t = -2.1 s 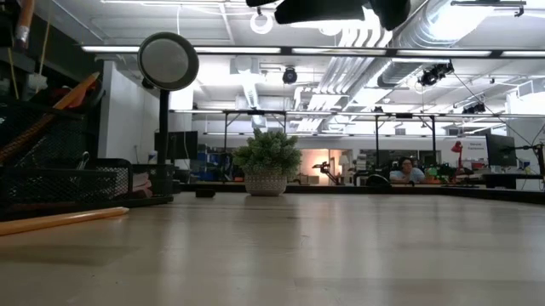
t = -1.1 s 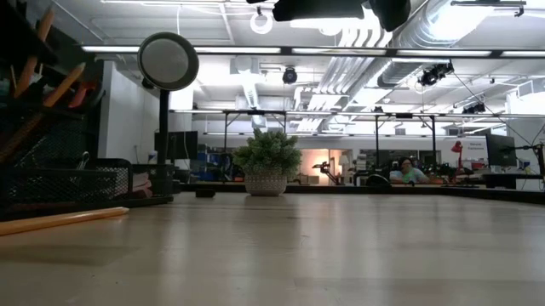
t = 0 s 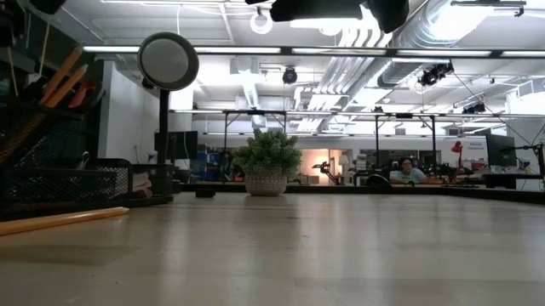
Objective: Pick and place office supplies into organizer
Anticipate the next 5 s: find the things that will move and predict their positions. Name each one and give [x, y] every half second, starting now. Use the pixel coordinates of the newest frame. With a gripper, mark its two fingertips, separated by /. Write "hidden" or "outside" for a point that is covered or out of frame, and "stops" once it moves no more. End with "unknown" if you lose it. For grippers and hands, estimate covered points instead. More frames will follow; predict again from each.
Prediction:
robot's right gripper: outside/[270, 15] [248, 2]/[266, 18] [247, 5]/[266, 21] [253, 11]/[272, 25] [256, 20]/[277, 34] [256, 18]/[277, 35] [256, 23]/[275, 38] [260, 29]/[277, 42] stops

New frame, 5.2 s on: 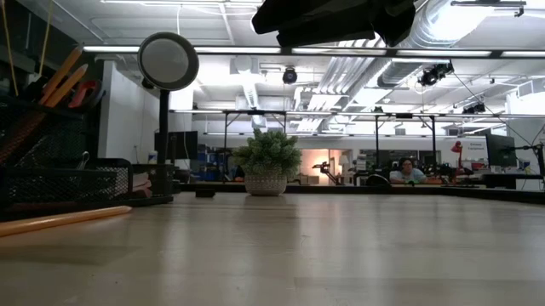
orange pencil: [60, 220] [63, 220] [63, 220] [63, 220] [63, 220] [63, 220] [80, 215] [96, 209] [128, 160] [183, 47] hidden
robot's right gripper: [260, 29]/[277, 42] [260, 30]/[277, 42] [259, 30]/[276, 43] [259, 30]/[276, 43] [258, 30]/[276, 44] [258, 30]/[276, 44] [259, 30]/[275, 43] [262, 35]/[278, 46] [286, 14]/[300, 23] outside outside

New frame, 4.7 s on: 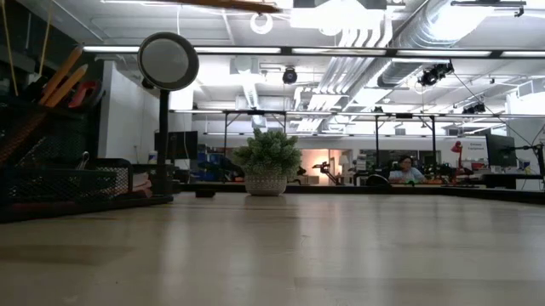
orange pencil: [204, 2] hidden hidden hidden hidden hidden hidden hidden hidden hidden [36, 42]

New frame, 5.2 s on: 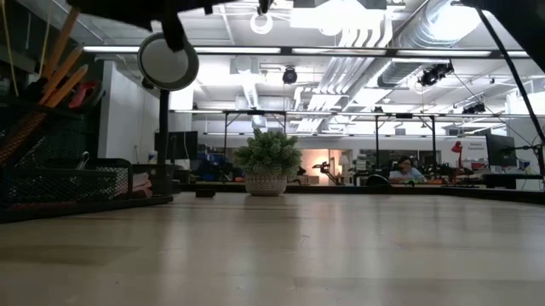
orange pencil: [53, 61] [34, 98] stops
robot's left gripper: outside outside outside outside outside outside outside [159, 29]/[169, 28] [219, 76]/[231, 74] [215, 132]/[228, 131] [219, 144]/[233, 143]
robot's right gripper: outside [60, 32]/[68, 39] [114, 8]/[120, 19] [232, 68]/[231, 73] [244, 128]/[244, 130] [247, 129]/[245, 131] [261, 141]/[259, 142] [300, 112]/[300, 112] [309, 94]/[309, 94] [309, 91]/[309, 91] [307, 86]/[307, 86]

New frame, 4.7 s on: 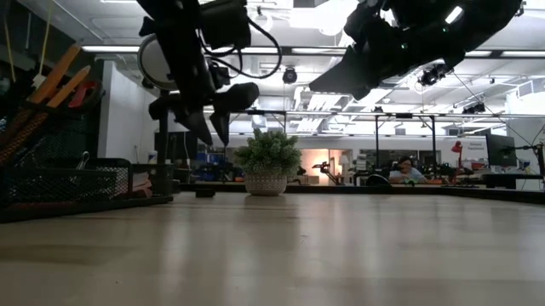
black binder clip: [205, 193] [205, 193] [205, 193] [205, 193] [205, 193] [207, 193] [212, 193] [209, 189] [205, 167] [205, 121] [181, 56]
robot's left gripper: [212, 145]/[225, 144] [219, 146]/[232, 145] [208, 175]/[222, 176] [208, 183]/[222, 184] [208, 191]/[222, 192] [208, 194]/[221, 196] [214, 201]/[218, 201] [216, 200]/[216, 200] [217, 170]/[217, 170] [223, 129]/[223, 129] [199, 62]/[199, 62]

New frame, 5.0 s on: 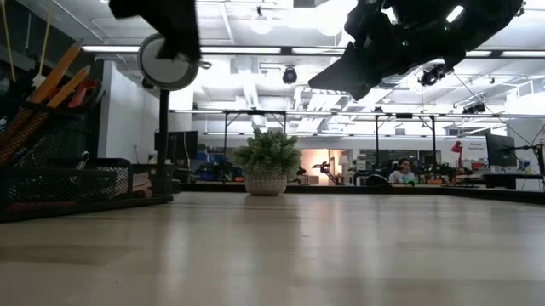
black binder clip: [181, 56] [124, 37] [68, 71] [44, 98] [46, 98] [65, 108] [66, 123] [54, 142] [44, 143] [47, 184] [47, 184]
robot's left gripper: [199, 62]/[199, 62] [156, 46]/[156, 46] [52, 78]/[52, 78] [42, 111]/[42, 111] [13, 114]/[13, 114] [44, 123]/[44, 123] [31, 142]/[31, 142] [22, 157]/[22, 157] [12, 161]/[11, 161] [52, 149]/[37, 148] [137, 85]/[136, 85]
robot's right gripper: [307, 85]/[307, 85] [313, 70]/[313, 71] [315, 59]/[315, 59] stops

